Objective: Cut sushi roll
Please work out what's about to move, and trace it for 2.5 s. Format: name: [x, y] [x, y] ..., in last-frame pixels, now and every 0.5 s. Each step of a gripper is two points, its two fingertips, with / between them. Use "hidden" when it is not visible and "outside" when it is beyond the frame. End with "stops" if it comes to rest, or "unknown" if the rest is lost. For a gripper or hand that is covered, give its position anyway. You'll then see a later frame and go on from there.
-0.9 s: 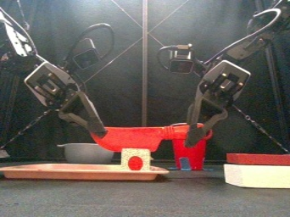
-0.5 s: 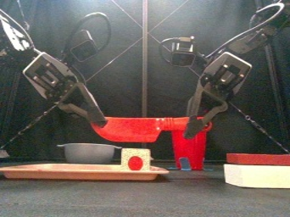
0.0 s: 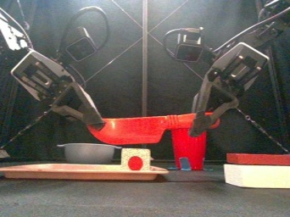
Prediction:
red plastic knife: [148, 128] [148, 131] [148, 135] [150, 145] [149, 154] [148, 157]
left gripper: [100, 130]/[103, 126] [99, 133]/[102, 130] [100, 137]/[103, 133] [100, 142]/[104, 139] [98, 150]/[102, 147] [97, 155]/[100, 152]
right gripper: [193, 136]/[191, 131] [193, 139]/[191, 135] [193, 144]/[192, 140] [196, 159]/[195, 154] [195, 171]/[193, 166] [194, 173]/[192, 168]

